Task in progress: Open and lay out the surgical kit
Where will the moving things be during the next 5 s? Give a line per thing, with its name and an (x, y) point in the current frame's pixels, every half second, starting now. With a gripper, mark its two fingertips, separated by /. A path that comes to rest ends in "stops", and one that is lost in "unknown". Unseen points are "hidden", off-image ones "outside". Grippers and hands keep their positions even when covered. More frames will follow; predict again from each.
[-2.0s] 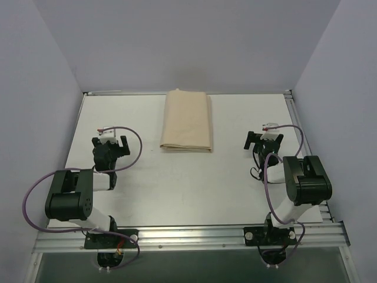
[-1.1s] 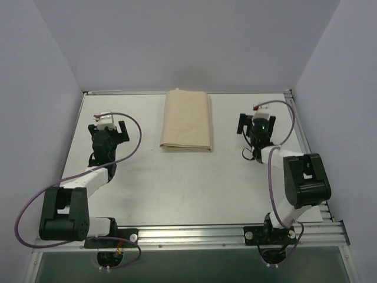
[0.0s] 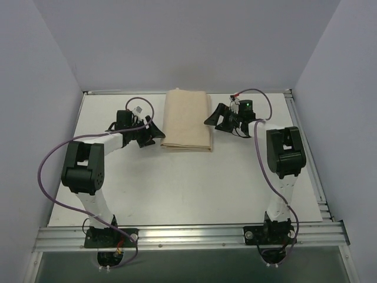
beige cloth wrap: (187, 121) (187, 121) (188, 129) (188, 136) (188, 138) (188, 138) (187, 139) (186, 139) (183, 139) (164, 140) (160, 141)
robot's left gripper: (155, 142)/(164, 135) (164, 138)/(166, 137) (166, 147)/(166, 147) (157, 162)/(164, 158) (163, 158)/(170, 155) (173, 157)/(183, 155) (189, 155)/(205, 155) (192, 152)/(203, 153) (182, 147)/(182, 147) (109, 155)/(122, 148) (110, 166)/(125, 157)
robot's right gripper: (205, 123)/(216, 128) (207, 130)/(212, 132) (210, 139)/(212, 139) (213, 143)/(222, 145) (209, 150)/(215, 151) (206, 154)/(207, 155) (200, 143)/(201, 144) (198, 143)/(200, 144) (194, 131)/(204, 137) (177, 133)/(190, 133) (156, 153)/(170, 148)

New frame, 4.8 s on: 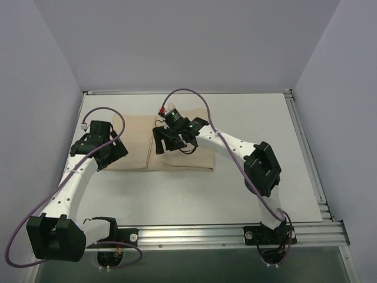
beige cloth wrap: (160, 141) (160, 141) (160, 141) (174, 140) (184, 141) (184, 142) (185, 142) (198, 142) (207, 142) stops
robot's left gripper: (107, 165)/(123, 155) (118, 172)/(131, 163) (121, 171)/(134, 162) (122, 167)/(135, 159) (126, 164)/(140, 156) (128, 164)/(142, 157) (129, 165)/(143, 157) (128, 162)/(142, 154) (136, 159)/(151, 154) (140, 157)/(152, 155) (140, 156)/(140, 156)
robot's right gripper: (158, 152)/(172, 148) (161, 157)/(170, 152) (166, 150)/(168, 149) (237, 127)/(246, 128) (220, 135)/(235, 135) (216, 147)/(226, 146) (222, 148)/(224, 148) (286, 138)/(294, 141) (269, 133)/(287, 138) (250, 128)/(268, 132) (246, 127)/(264, 130)

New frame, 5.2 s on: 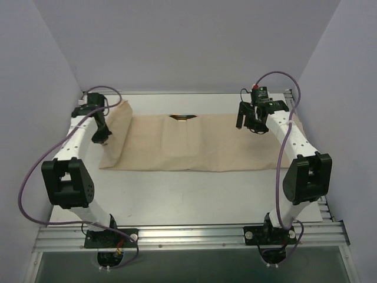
beige cloth wrap: (205, 141) (189, 142) stops
robot's left gripper: (102, 143)/(102, 143) (62, 144)/(82, 136) (106, 142)/(123, 137) (114, 144)/(129, 139) (115, 146)/(131, 141) (116, 146)/(131, 141) (116, 146)/(132, 140) (116, 147)/(132, 141) (116, 147)/(132, 141) (117, 145)/(132, 139) (118, 145)/(133, 139)
robot's right gripper: (239, 128)/(256, 130) (229, 121)/(246, 124) (215, 114)/(228, 122) (200, 121)/(211, 130) (200, 114)/(211, 124) (200, 116)/(211, 126) (203, 120)/(208, 125) (205, 123)/(206, 124) (208, 122)/(209, 123) (196, 113)/(205, 117) (218, 111)/(231, 116)

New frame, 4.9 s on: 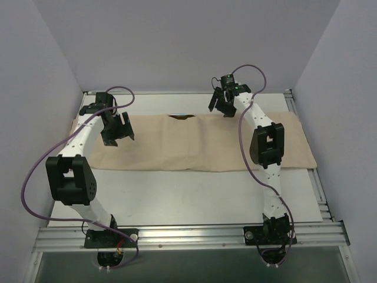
robot's left gripper: (118, 145)/(133, 139) (119, 145)/(134, 139) (121, 146)/(135, 141) (121, 147)/(136, 141) (122, 147)/(136, 141) (126, 146)/(140, 137) (141, 132)/(153, 123) (141, 133)/(155, 125) stops
robot's right gripper: (212, 111)/(225, 116) (245, 114)/(257, 119) (245, 120)/(254, 124) (247, 121)/(251, 122) (247, 122)/(248, 122) (246, 134)/(247, 134) (245, 158)/(252, 162) (239, 121)/(251, 132) (241, 125)/(250, 134) (245, 132)/(246, 133) (242, 143)/(243, 144)

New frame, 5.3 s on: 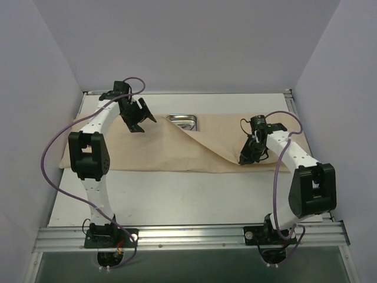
beige cloth wrap: (188, 143) (188, 143) (188, 144) (186, 146) (183, 157) (181, 167) (179, 170) (178, 174) stops
robot's left gripper: (145, 131)/(156, 122) (149, 131)/(159, 119) (155, 124)/(155, 124) (141, 143)/(141, 143) (126, 185)/(127, 184) (115, 181)/(124, 173) (133, 157)/(141, 152) (134, 157)/(141, 153) (135, 156)/(141, 152) stops
robot's right gripper: (240, 163)/(242, 164) (243, 169)/(245, 170) (247, 165)/(249, 167) (258, 149)/(259, 150) (264, 173)/(266, 174) (256, 155)/(273, 164) (253, 147)/(264, 153) (241, 153)/(250, 156) (244, 151)/(253, 154) (245, 153)/(252, 155) (248, 154)/(250, 154)

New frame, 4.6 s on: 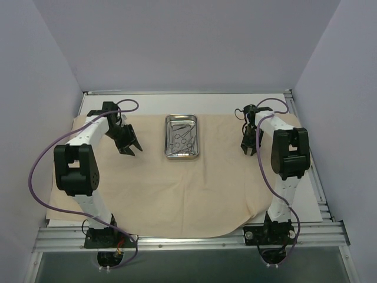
beige cloth wrap: (178, 175) (178, 175) (179, 174) (179, 174) (178, 175) (178, 175) (178, 174) (178, 166) (178, 157) stops
steel tray of surgical instruments: (182, 137) (182, 137) (182, 136) (182, 137) (182, 137) (182, 137) (182, 136) (183, 130) (184, 123) stops
robot's left gripper: (135, 154)/(142, 150) (134, 153)/(141, 149) (130, 153)/(137, 148) (126, 155)/(132, 150) (120, 143)/(126, 138) (119, 151)/(126, 148) (124, 150)/(129, 148) (129, 140)/(133, 138) (131, 131)/(135, 128) (126, 135)/(130, 132) (127, 142)/(131, 139)
robot's right gripper: (246, 153)/(252, 155) (249, 154)/(251, 154) (301, 160)/(303, 162) (292, 164)/(306, 181) (259, 120)/(279, 132) (232, 134)/(253, 137) (230, 137)/(250, 140) (228, 123)/(247, 126) (229, 116)/(247, 119) (248, 113)/(264, 116) (248, 132)/(260, 134)

